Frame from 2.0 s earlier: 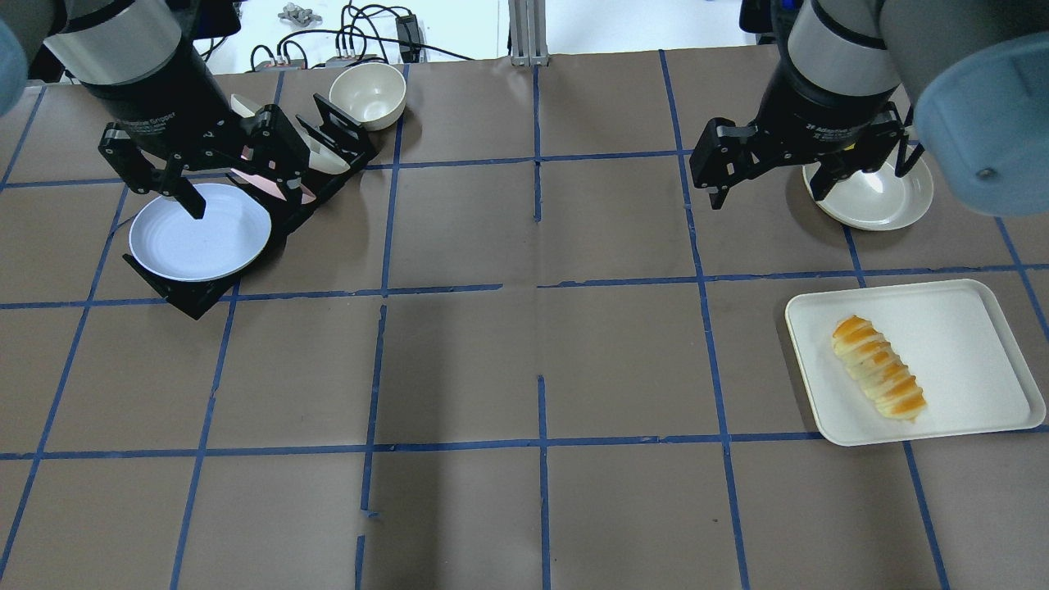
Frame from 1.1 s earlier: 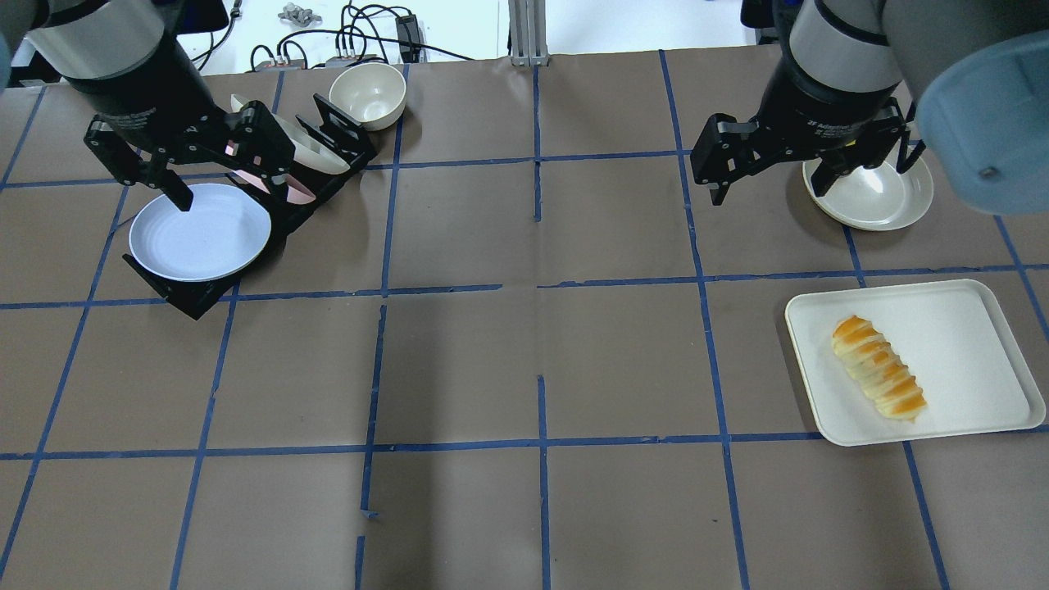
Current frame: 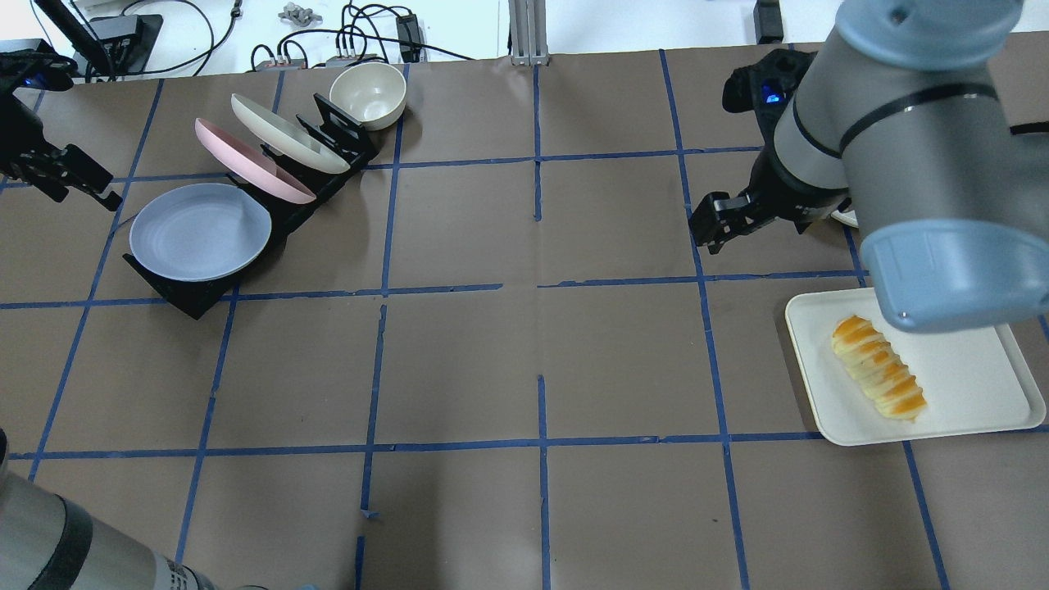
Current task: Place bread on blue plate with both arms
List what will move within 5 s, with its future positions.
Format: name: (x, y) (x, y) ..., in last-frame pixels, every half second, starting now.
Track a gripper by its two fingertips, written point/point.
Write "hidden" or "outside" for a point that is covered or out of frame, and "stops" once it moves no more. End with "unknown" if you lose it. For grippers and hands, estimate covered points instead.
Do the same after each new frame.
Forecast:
blue plate: (200, 233) (200, 233) (200, 233) (201, 233) (198, 235) (178, 236) (211, 247) (328, 274) (395, 275) (518, 252) (542, 257)
golden bread roll: (879, 367) (879, 367) (879, 367) (879, 367) (879, 367) (877, 369) (889, 347) (923, 288) (892, 264) (787, 254) (769, 253)
robot's left gripper: (64, 196)/(114, 204) (97, 200)/(141, 206) (130, 211)/(164, 213) (147, 221)/(163, 221) (145, 218)/(147, 218) (113, 212)/(115, 212) (132, 220)/(134, 220) (258, 252)/(261, 252) (379, 252)/(382, 252) (457, 242)/(459, 242) (484, 254)/(487, 254)
robot's right gripper: (714, 241)/(794, 225) (741, 295)/(813, 285) (804, 326)/(867, 311) (828, 345)/(883, 325) (847, 360)/(903, 341) (854, 374)/(906, 360) (871, 366)/(888, 362) (915, 295)/(927, 293) (832, 256)/(841, 254) (785, 260)/(794, 259) (769, 261)/(778, 259)

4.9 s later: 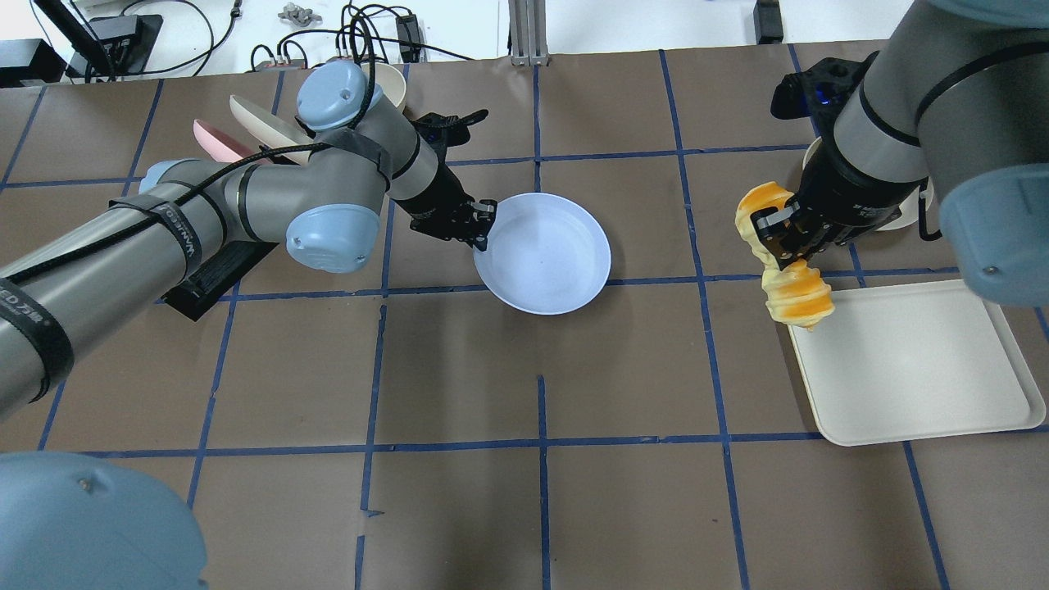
blue plate: (543, 252) (540, 276) stops
golden bread roll: (783, 254) (712, 248) (675, 247) (624, 234) (565, 226) (543, 239) (544, 263) (538, 280) stops
robot's left gripper: (484, 250)/(487, 250) (464, 253)/(479, 252) (379, 228)/(434, 224) (318, 211)/(385, 208) (264, 187)/(344, 186) (228, 191)/(312, 188) stops
robot's right gripper: (776, 261)/(784, 260) (710, 254)/(718, 253) (669, 252)/(676, 250) (630, 239)/(636, 238) (567, 227)/(573, 225) (543, 244)/(548, 243) (548, 263)/(554, 261) (530, 271)/(573, 258) (538, 239)/(595, 221) (603, 173)/(667, 149) (699, 176)/(776, 166)

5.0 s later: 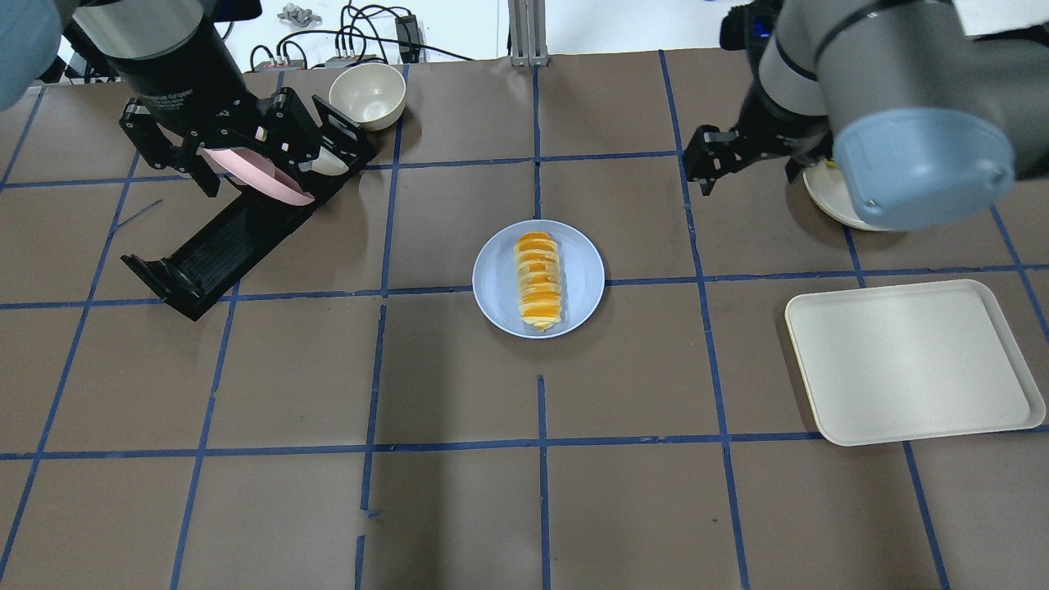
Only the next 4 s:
robot's right gripper: (706, 184)/(784, 174) (751, 278)/(841, 273) (743, 262)/(838, 257) (746, 204)/(841, 200) (737, 206)/(826, 202) (748, 206)/(839, 201) (753, 199)/(843, 194) (746, 187)/(833, 181) (746, 187)/(833, 181)

